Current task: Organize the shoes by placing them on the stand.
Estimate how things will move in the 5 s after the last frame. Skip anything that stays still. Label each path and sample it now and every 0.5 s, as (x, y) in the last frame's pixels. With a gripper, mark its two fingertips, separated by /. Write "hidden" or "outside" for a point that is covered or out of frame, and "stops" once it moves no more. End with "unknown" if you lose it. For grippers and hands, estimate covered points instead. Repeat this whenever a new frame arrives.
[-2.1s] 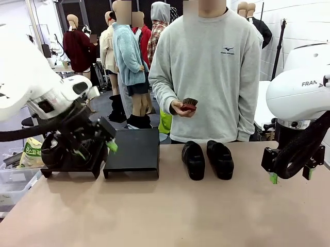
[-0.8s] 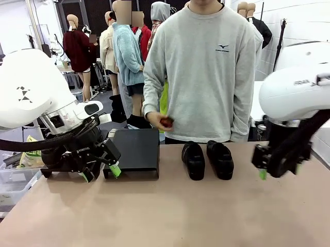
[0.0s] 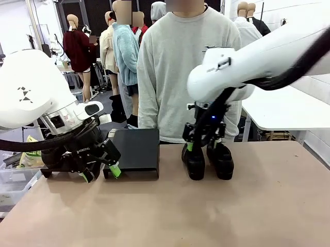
black leather shoe: (193, 160) (193, 160) (193, 160) (193, 160) (193, 160) (193, 160) (194, 161) (192, 156) (188, 161) (182, 176) (171, 191)
robot's right gripper: (211, 148)/(189, 150) (192, 149)/(171, 150) (192, 153)/(171, 153) (194, 158)/(174, 159) (192, 161)/(180, 161) (188, 163)/(186, 163) (187, 163)/(186, 163) (186, 162)/(185, 162) (181, 157)/(180, 157) (171, 181)/(170, 181) (159, 193)/(158, 193)

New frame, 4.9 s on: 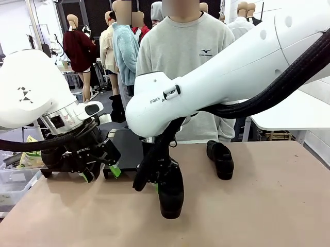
black leather shoe: (171, 189) (172, 200) (168, 205) (165, 210) stops
robot's left gripper: (117, 176)/(92, 180) (117, 176)/(92, 180) (117, 176)/(92, 180) (117, 176)/(92, 180) (117, 176)/(92, 180) (117, 176)/(92, 180) (117, 176)/(92, 180) (117, 176)/(92, 180) (117, 176)/(92, 180) (117, 175)/(92, 180) (151, 177)/(123, 185)
robot's right gripper: (161, 191)/(160, 191) (160, 202)/(159, 202) (157, 210)/(155, 210) (161, 205)/(146, 207) (167, 198)/(139, 199) (167, 198)/(139, 199) (167, 198)/(139, 199) (172, 172)/(144, 176) (221, 161)/(193, 166) (255, 174)/(227, 178) (252, 172)/(224, 176)

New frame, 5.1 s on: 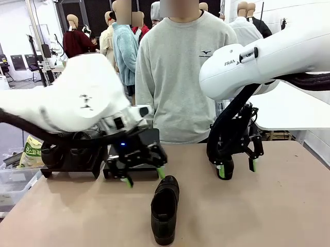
black leather shoe: (165, 210) (165, 210) (165, 210) (165, 210) (165, 210) (165, 210) (165, 210) (167, 206) (157, 182) (121, 150) (114, 140)
robot's left gripper: (160, 178)/(132, 186) (167, 192)/(139, 198) (163, 199)/(134, 204) (158, 205)/(129, 206) (161, 213)/(133, 215) (161, 215)/(143, 217) (156, 218)/(152, 219) (155, 219)/(154, 219) (158, 185)/(157, 185) (108, 160)/(107, 160) (102, 147)/(101, 147)

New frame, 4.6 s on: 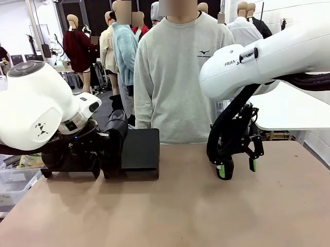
black leather shoe: (113, 144) (115, 139) (115, 135) (113, 133) (118, 135) (120, 139) (121, 140) (121, 140) (119, 142) (121, 143) (122, 145)
robot's left gripper: (103, 156)/(102, 156) (102, 147)/(101, 147) (101, 148)/(100, 149) (102, 145)/(101, 145) (109, 144)/(109, 145) (111, 147)/(110, 147) (111, 148)/(110, 148) (112, 147)/(111, 147) (110, 149)/(110, 149) (113, 149)/(112, 149) (115, 147)/(107, 149)

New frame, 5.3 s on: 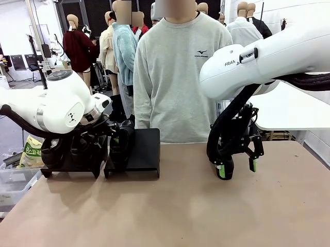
robot's left gripper: (117, 143)/(103, 146) (116, 134)/(95, 138) (116, 134)/(95, 139) (116, 134)/(95, 139) (117, 133)/(96, 138) (134, 136)/(110, 141) (135, 176)/(109, 176) (144, 174)/(119, 175) (145, 178)/(120, 178) stops
robot's right gripper: (252, 172)/(224, 177) (252, 172)/(224, 177) (252, 172)/(224, 177) (252, 172)/(224, 177) (252, 172)/(224, 177) (252, 172)/(224, 176) (252, 172)/(224, 176) (252, 172)/(224, 176) (240, 149)/(217, 152) (226, 153)/(205, 155) (220, 156)/(200, 159)

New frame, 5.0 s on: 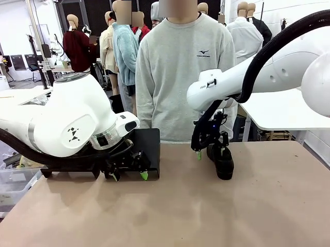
black leather shoe: (221, 160) (221, 160) (220, 160) (219, 160) (219, 162) (207, 167) (204, 197) (200, 205) (199, 208) stops
robot's right gripper: (220, 156)/(200, 159) (217, 159)/(198, 161) (215, 164)/(205, 165) (212, 163)/(211, 163) (213, 163)/(212, 163) (199, 168)/(198, 168) (196, 196)/(195, 196) (196, 200)/(193, 200) (203, 200)/(185, 202) (206, 194)/(178, 196) (206, 194)/(178, 196)

